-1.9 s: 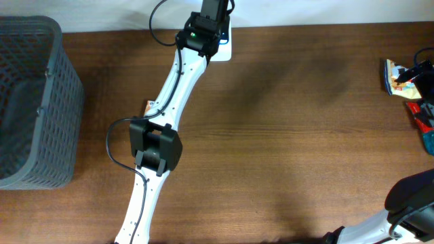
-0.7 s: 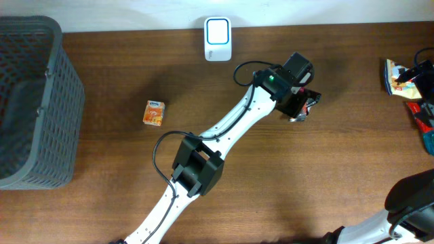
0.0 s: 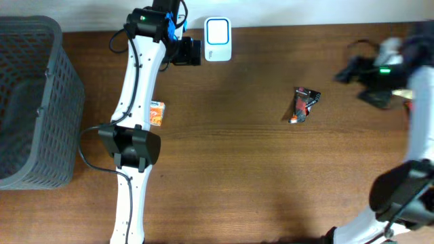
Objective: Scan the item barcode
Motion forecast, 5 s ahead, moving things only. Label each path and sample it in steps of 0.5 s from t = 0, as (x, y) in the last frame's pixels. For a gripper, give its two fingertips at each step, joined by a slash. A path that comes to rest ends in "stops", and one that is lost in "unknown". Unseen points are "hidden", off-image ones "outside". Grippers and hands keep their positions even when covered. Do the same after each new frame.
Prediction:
black and red snack packet: (304, 104) (304, 104) (302, 107) (391, 92) (409, 96) hidden (409, 96) stops
small orange pack: (154, 113) (154, 113) (154, 113) (154, 113) (154, 113) (154, 113) (154, 113) (156, 117) (217, 114) (229, 114) (230, 115)
robot's left gripper: (167, 62)/(198, 60) (165, 61)/(196, 60) (165, 61)/(196, 60) (165, 62)/(196, 60) (165, 61)/(196, 60) (165, 61)/(196, 60) (146, 92)/(177, 94) (152, 113)/(161, 112) (232, 102)/(243, 102) (146, 94)/(175, 83) (147, 97)/(175, 87)
robot's right gripper: (334, 78)/(355, 94) (296, 101)/(307, 105) (300, 106)/(305, 108) (390, 85)/(390, 85) (427, 74)/outside (303, 65)/(323, 78) (275, 70)/(299, 78) (275, 70)/(299, 78) (275, 70)/(299, 78) (269, 68)/(291, 73) (221, 116)/(230, 99)

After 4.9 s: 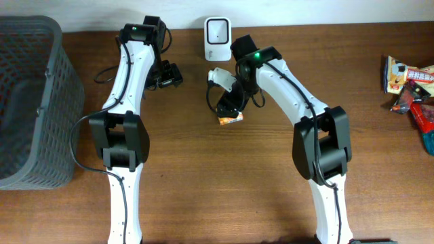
small orange pack: (229, 114) (232, 123) (232, 125) (231, 125) (230, 125) (230, 91) hidden hidden hidden hidden (422, 103)
robot's right gripper: (220, 116)/(230, 99) (230, 127)/(236, 121) (235, 132)/(240, 123) (225, 124)/(238, 115) (229, 126)/(234, 120) (233, 53)/(233, 53) (231, 11)/(232, 11) (219, 17)/(219, 17) (374, 49)/(374, 49) (419, 87)/outside (394, 56)/(433, 72)

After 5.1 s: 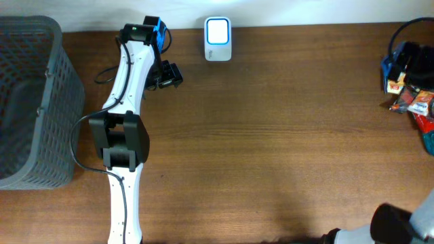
robot's left gripper: (147, 98)/(175, 87) (147, 98)/(175, 87) (147, 98)/(175, 87) (147, 98)/(175, 87) (147, 98)/(175, 87) (147, 98)/(175, 87) (147, 98)/(175, 87) (130, 86)/(164, 74) (139, 134)/(173, 132) (104, 165)/(139, 155) (103, 155)/(139, 150)
robot's right gripper: (384, 62)/(424, 73) (326, 166)/(363, 167) (295, 162)/(327, 151) (290, 154)/(324, 139) (308, 148)/(344, 145) stops

